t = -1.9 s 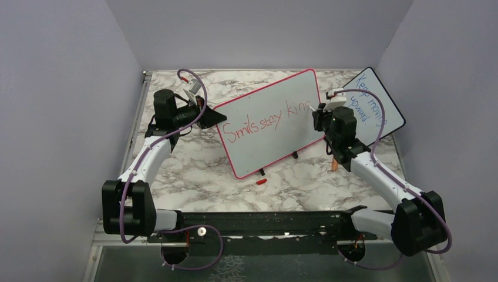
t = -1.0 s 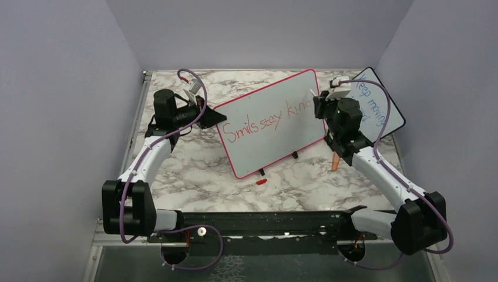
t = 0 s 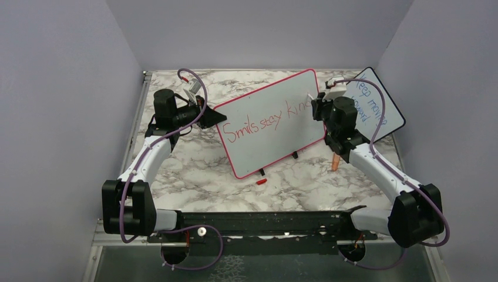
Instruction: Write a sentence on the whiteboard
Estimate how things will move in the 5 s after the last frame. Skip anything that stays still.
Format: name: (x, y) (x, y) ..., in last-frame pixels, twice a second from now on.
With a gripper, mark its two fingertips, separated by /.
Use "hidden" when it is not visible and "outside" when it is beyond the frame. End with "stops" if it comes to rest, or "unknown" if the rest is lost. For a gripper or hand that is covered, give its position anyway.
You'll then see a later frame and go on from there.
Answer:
white marker with red ink: (316, 101) (317, 107) (317, 112) (316, 115) (305, 126) (283, 144) (272, 153) (268, 156) (266, 155) (263, 155) (261, 156)
robot's right gripper: (313, 101)/(316, 101) (313, 106)/(315, 106) (313, 111)/(316, 111) (315, 114)/(317, 114) (299, 126)/(301, 125) (278, 142)/(280, 140) (266, 153)/(268, 151) (265, 152)/(267, 150) (263, 154)/(266, 152) (262, 151)/(265, 150) (259, 152)/(261, 151)

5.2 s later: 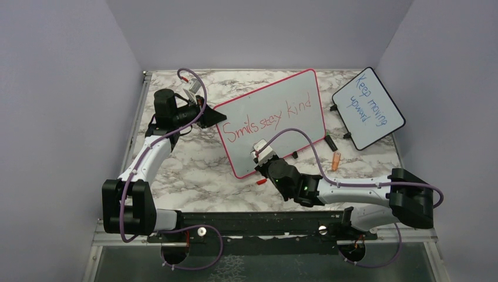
white marker with red ink: (261, 157) (262, 157) (262, 157) (262, 156) (262, 159) (260, 164) (262, 162) (269, 154) stops
robot's right gripper: (259, 154)/(261, 152) (262, 157)/(264, 155) (264, 154)/(266, 152) (262, 152)/(264, 151) (263, 158)/(265, 156) (263, 166)/(264, 165) (258, 162)/(260, 160) (268, 153)/(270, 152) (268, 150)/(270, 148) (267, 153)/(269, 152) (271, 154)/(273, 152)

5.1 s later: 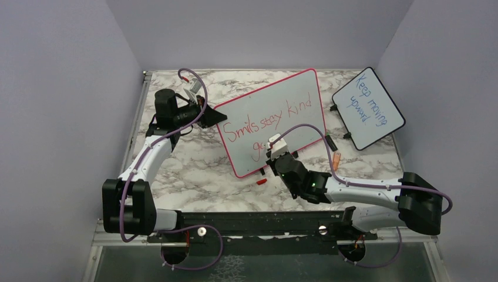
white marker with red ink: (271, 154) (270, 153) (270, 152) (275, 147) (275, 147) (273, 149) (275, 149) (277, 147) (278, 147) (279, 147) (287, 143)
robot's right gripper: (271, 153)/(274, 152) (270, 150)/(272, 149) (268, 149)/(270, 148) (274, 144)/(276, 143) (273, 145)/(275, 144) (272, 148)/(274, 147) (274, 149)/(276, 148) (278, 146)/(280, 145) (276, 145)/(278, 144) (276, 144)/(279, 143) (286, 143)/(288, 142)

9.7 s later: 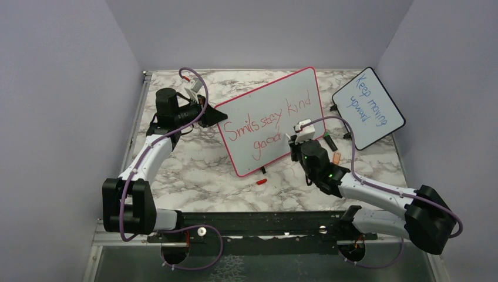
white marker with red ink: (293, 142) (296, 143) (307, 141) (313, 139) (314, 145) (312, 150) (312, 150) (313, 150) (307, 152) (301, 155) (291, 158)
robot's left gripper: (226, 115)/(226, 115) (226, 115)/(226, 115) (219, 113)/(225, 116) (207, 111)/(226, 120) (230, 149)/(245, 160) (252, 176)/(266, 187) (261, 176)/(267, 182) (260, 180)/(263, 183) (261, 184)/(261, 184) (260, 174)/(260, 174) (252, 161)/(252, 161)
robot's right gripper: (291, 140)/(293, 139) (294, 140)/(296, 139) (304, 138)/(307, 138) (313, 138)/(315, 138) (312, 145)/(315, 144) (310, 149)/(313, 148) (312, 149)/(314, 149) (312, 149)/(315, 148) (312, 149)/(314, 149) (302, 153)/(304, 153) (286, 159)/(287, 158)

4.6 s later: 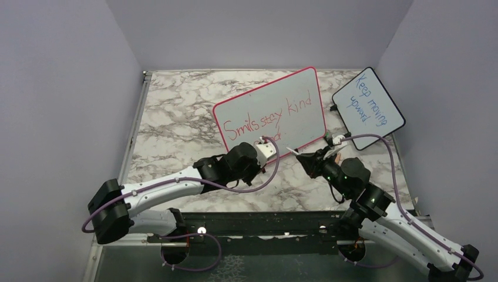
white marker with red ink: (300, 155) (289, 159) (279, 163) (278, 163) (277, 162) (276, 161) (276, 161) (276, 162) (276, 162) (276, 164) (276, 167)
robot's left gripper: (259, 170)/(259, 170) (252, 160)/(252, 160) (252, 160)/(252, 160) (255, 163)/(255, 163) (254, 163)/(254, 163) (255, 162)/(255, 162) (256, 162)/(256, 162) (256, 162)/(256, 162) (257, 162)/(257, 162) (256, 166)/(256, 166) (254, 170)/(254, 170)
robot's right gripper: (298, 155)/(300, 154) (283, 160)/(285, 159) (278, 164)/(279, 162) (277, 164)/(278, 162) (276, 164)/(277, 163) (278, 163)/(279, 161) (278, 163)/(280, 161) (279, 163)/(280, 161) (278, 163)/(279, 162) (273, 165)/(274, 164) (269, 168)/(270, 166)

